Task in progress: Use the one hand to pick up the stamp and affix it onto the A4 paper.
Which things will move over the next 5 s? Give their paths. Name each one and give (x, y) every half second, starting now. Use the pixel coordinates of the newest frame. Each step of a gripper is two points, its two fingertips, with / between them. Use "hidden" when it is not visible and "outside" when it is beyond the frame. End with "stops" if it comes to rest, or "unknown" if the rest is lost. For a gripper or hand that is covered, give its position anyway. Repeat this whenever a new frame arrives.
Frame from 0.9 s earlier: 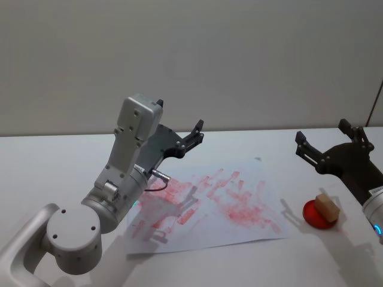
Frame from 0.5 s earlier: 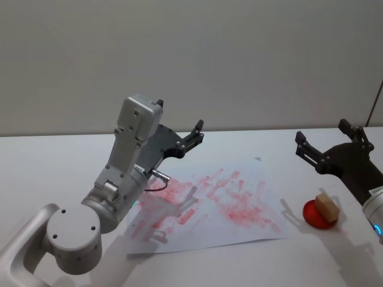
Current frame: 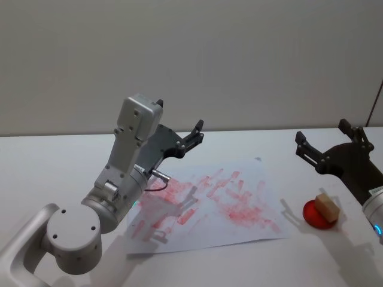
wooden block stamp: (327, 207) (327, 207) (327, 207) (327, 207) (327, 207) (327, 207) (327, 207) (326, 204) (323, 195) (313, 183) (279, 158)
robot's right gripper: (299, 137)/(339, 125) (299, 137)/(339, 125) (307, 145)/(348, 133) (325, 164)/(367, 153) (325, 188)/(365, 178) (317, 207)/(355, 197) (313, 211)/(347, 201) (319, 210)/(336, 204) (324, 208)/(332, 206) (313, 183)/(321, 180) (279, 162)/(287, 158)

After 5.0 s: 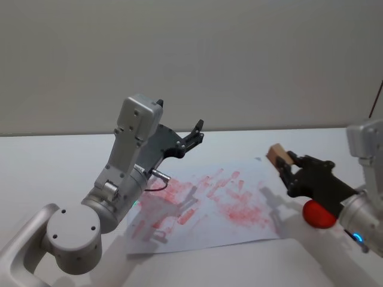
wooden block stamp: (279, 158) (257, 172) (247, 193) (245, 202) (254, 180) (263, 158) (288, 159) (322, 177) (330, 190) (320, 200) (323, 209)
robot's right gripper: (279, 162)/(287, 158) (253, 172)/(260, 169) (246, 196)/(252, 192) (244, 205)/(250, 202) (245, 202)/(252, 198) (252, 165)/(259, 161) (296, 152)/(305, 149) (332, 182)/(341, 179) (331, 191)/(339, 188) (319, 201)/(327, 198) (315, 207)/(327, 203)

